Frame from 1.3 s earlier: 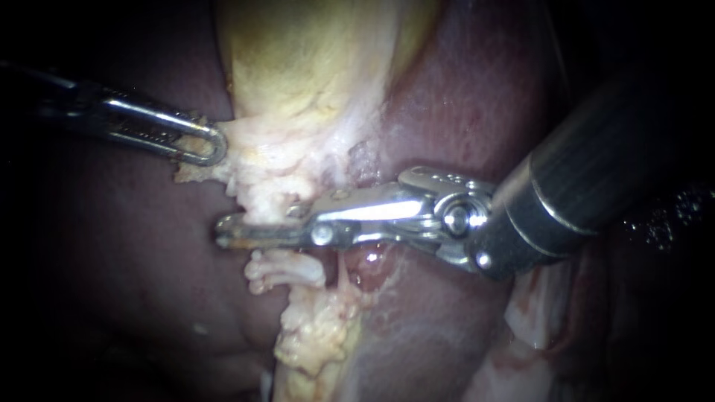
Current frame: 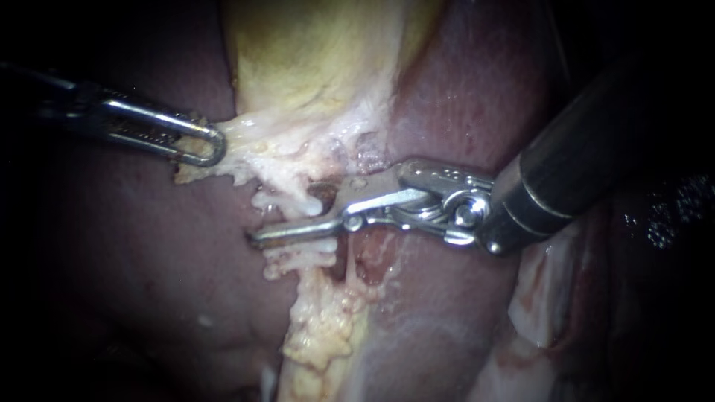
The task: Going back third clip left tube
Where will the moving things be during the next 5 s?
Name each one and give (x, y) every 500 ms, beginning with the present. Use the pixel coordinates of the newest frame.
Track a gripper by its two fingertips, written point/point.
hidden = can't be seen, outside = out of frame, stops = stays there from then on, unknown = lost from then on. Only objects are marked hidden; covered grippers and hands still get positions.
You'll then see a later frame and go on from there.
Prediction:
white surgical clip: (288, 204) (288, 215) (287, 221) (276, 225) (274, 225) (274, 224) (275, 222) (276, 219) (277, 218) (276, 219) (285, 219)
right gripper: (271, 192)/(248, 238) (295, 191)/(286, 239) (304, 193)/(302, 242) (282, 205)/(263, 262) (275, 207)/(252, 262) (275, 207)/(251, 259) (277, 209)/(254, 262) (287, 209)/(270, 265) (351, 201)/(351, 267) (401, 203)/(405, 271) (420, 201)/(424, 272)

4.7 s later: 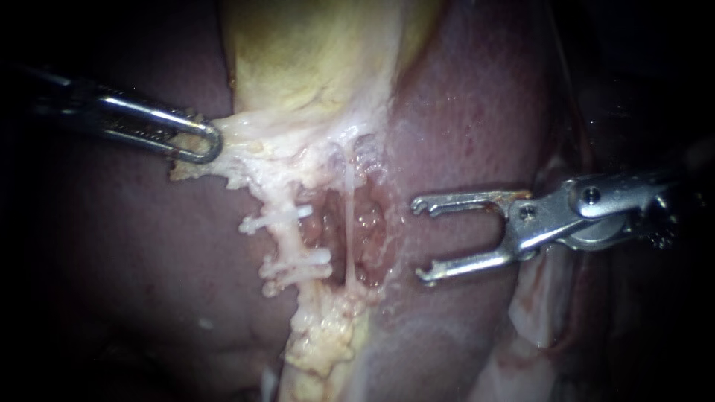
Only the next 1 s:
white surgical clip: (276, 219) (290, 219) (301, 220)
gallbladder with pale duct: (309, 104) (318, 103) (325, 104)
left gripper: (220, 146)/(213, 153) (242, 153)/(236, 160) (266, 166)/(259, 173)

